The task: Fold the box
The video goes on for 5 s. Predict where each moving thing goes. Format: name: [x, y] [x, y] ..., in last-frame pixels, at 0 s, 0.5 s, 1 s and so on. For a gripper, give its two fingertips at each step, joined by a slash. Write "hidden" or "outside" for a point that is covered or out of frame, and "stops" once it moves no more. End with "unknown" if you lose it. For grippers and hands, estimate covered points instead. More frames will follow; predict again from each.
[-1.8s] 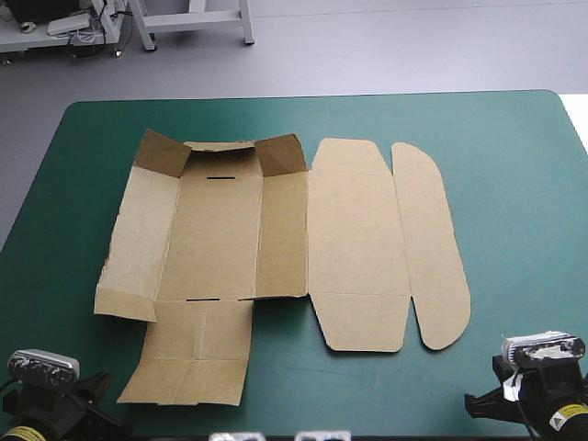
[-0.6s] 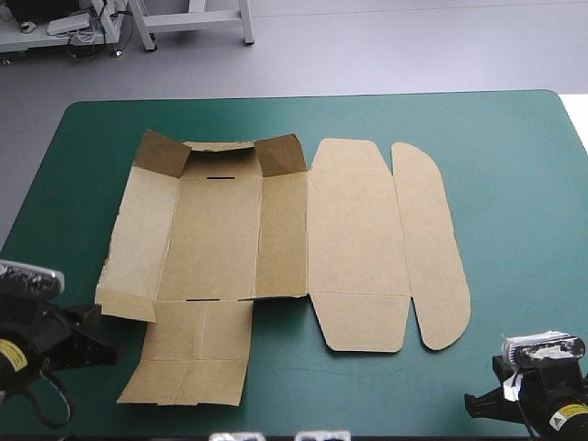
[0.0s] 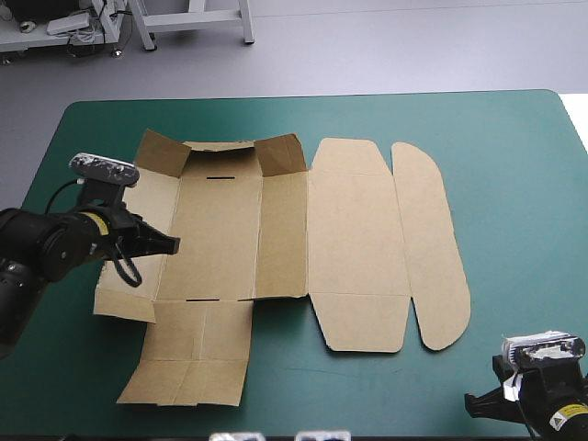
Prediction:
brown cardboard box: [275, 254] [275, 254] [275, 254] [275, 254] [275, 254] [275, 254] [275, 254] [277, 254] [281, 255] [301, 258] [320, 261]
left gripper: [136, 217]/[141, 220] [103, 195]/[106, 200] [69, 204]/[72, 210] [71, 227]/[67, 236] [96, 240]/[87, 248] [122, 251]/[111, 256] [148, 261]/[136, 264] [154, 263]/[149, 267] [158, 261]/[155, 266] [189, 220]/[186, 226] [220, 179]/[218, 186]

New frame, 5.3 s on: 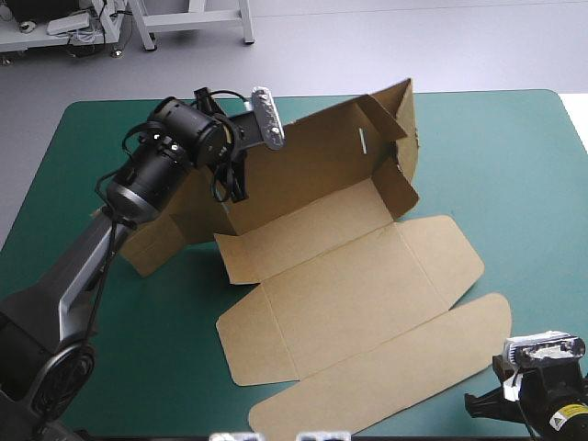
brown cardboard box: [331, 263] [348, 300] [340, 292] [352, 292] [353, 293] [353, 293] [353, 293] [352, 294] [349, 295] stops
left gripper: [237, 156]/[235, 164] [295, 173]/[294, 180] [296, 169]/[296, 177] [302, 172]/[302, 180] stops
right gripper: [495, 358]/[495, 366] [495, 358]/[495, 366] [496, 355]/[496, 362] [514, 288]/[513, 295] [489, 150]/[487, 156] [464, 145]/[463, 151] [478, 164]/[476, 170] [471, 183]/[470, 189] [452, 209]/[452, 215] [446, 230]/[445, 237] [441, 238]/[442, 246]

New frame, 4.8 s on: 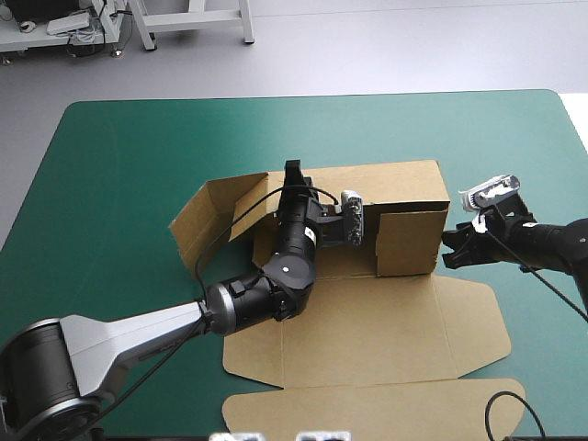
left gripper: [300, 175]/[300, 182] [299, 175]/[299, 183] [299, 175]/[299, 183] [299, 175]/[299, 183] [300, 175]/[300, 183] [302, 173]/[302, 197] [324, 187]/[322, 216] [348, 203]/[342, 235] [266, 170]/[266, 195] [183, 136]/[189, 155] [110, 122]/[118, 134]
right gripper: [444, 235]/[445, 243] [435, 245]/[437, 251] [436, 258]/[451, 239] [426, 244]/[444, 234] [429, 222]/[439, 222] [429, 222]/[436, 221] [430, 222]/[437, 221] [432, 222]/[438, 221] [430, 222]/[437, 221] [429, 222]/[436, 221] [424, 217]/[431, 217]

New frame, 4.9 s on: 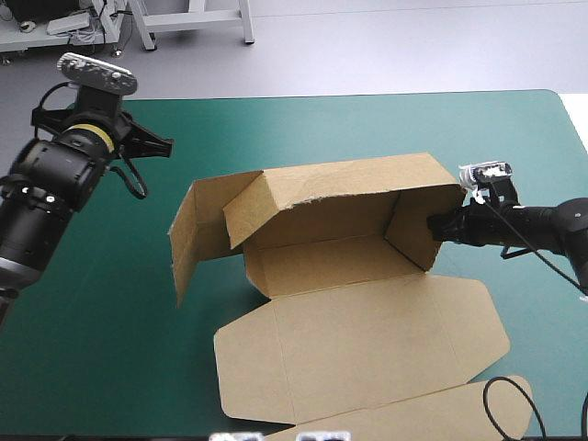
brown cardboard box: [346, 289] [325, 285] [321, 291] [317, 297] [317, 297] [317, 297] [317, 297] [318, 300] [321, 276] [323, 220] [310, 176]
left gripper: [120, 111]/[130, 125] [77, 155]/[81, 162] [80, 167]/[83, 174] [84, 179]/[87, 186] [96, 185]/[99, 191] [101, 185]/[104, 191] [103, 185]/[106, 191] [105, 185]/[107, 192] [105, 179]/[107, 185] [100, 164]/[103, 172] [100, 145]/[103, 153]
right gripper: [428, 221]/[435, 220] [411, 205]/[418, 206] [398, 210]/[408, 209] [387, 212]/[399, 209] [421, 146]/[437, 146] [405, 169]/[421, 166] [388, 205]/[408, 199] [383, 222]/[398, 217] [399, 197]/[407, 196] [435, 148]/[442, 150] [455, 106]/[461, 112]

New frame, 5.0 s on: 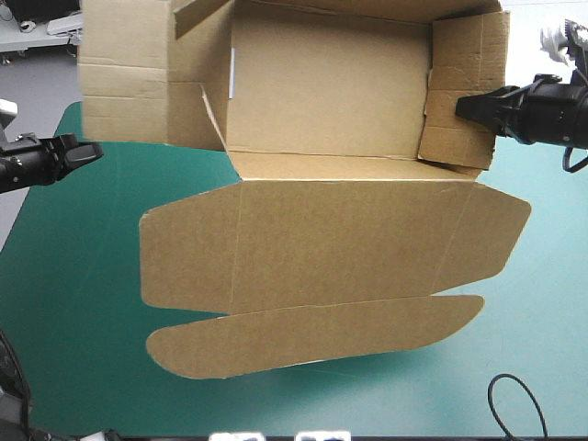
brown cardboard box: [311, 175] [299, 188] [287, 202] [280, 205] [277, 201] [267, 209] [273, 221] [278, 225] [278, 215] [278, 201] [278, 207]
left gripper: [99, 146]/[102, 154] [111, 134]/[113, 142] [122, 121]/[124, 130] [149, 109]/[151, 118] [155, 109]/[157, 118] [158, 118]/[160, 127] [180, 132]/[181, 142] [189, 138]/[190, 147] stops
right gripper: [457, 106]/[463, 111] [438, 114]/[444, 119] [419, 122]/[425, 126] [391, 127]/[397, 131] [373, 127]/[380, 130] [352, 125]/[359, 129] [347, 125]/[353, 129] [348, 125]/[355, 129] [354, 123]/[361, 127] [363, 119]/[370, 124] [362, 123]/[368, 127]

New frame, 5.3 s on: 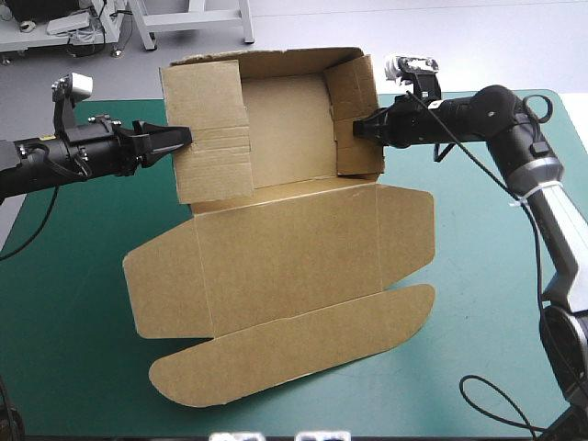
brown cardboard box: [278, 222] [274, 231] [249, 238] [238, 246] [252, 265] [271, 286] [290, 308] [300, 312] stops
left gripper: [189, 131]/[190, 141] [184, 150]/[185, 160] [160, 160]/[160, 168] [144, 165]/[142, 172] [162, 180]/[159, 186] [189, 198]/[184, 202] [215, 215]/[210, 217] [240, 240]/[203, 237] [218, 193]/[191, 189] [173, 141]/[152, 146] [101, 174]/[104, 185]
right gripper: [355, 129]/[361, 132] [335, 133]/[341, 137] [310, 145]/[317, 149] [307, 158]/[315, 161] [321, 179]/[329, 181] [338, 202]/[346, 202] [355, 225]/[364, 223] [350, 214]/[378, 207] [351, 182]/[377, 176] [374, 152]/[387, 149] [369, 152]/[382, 151]

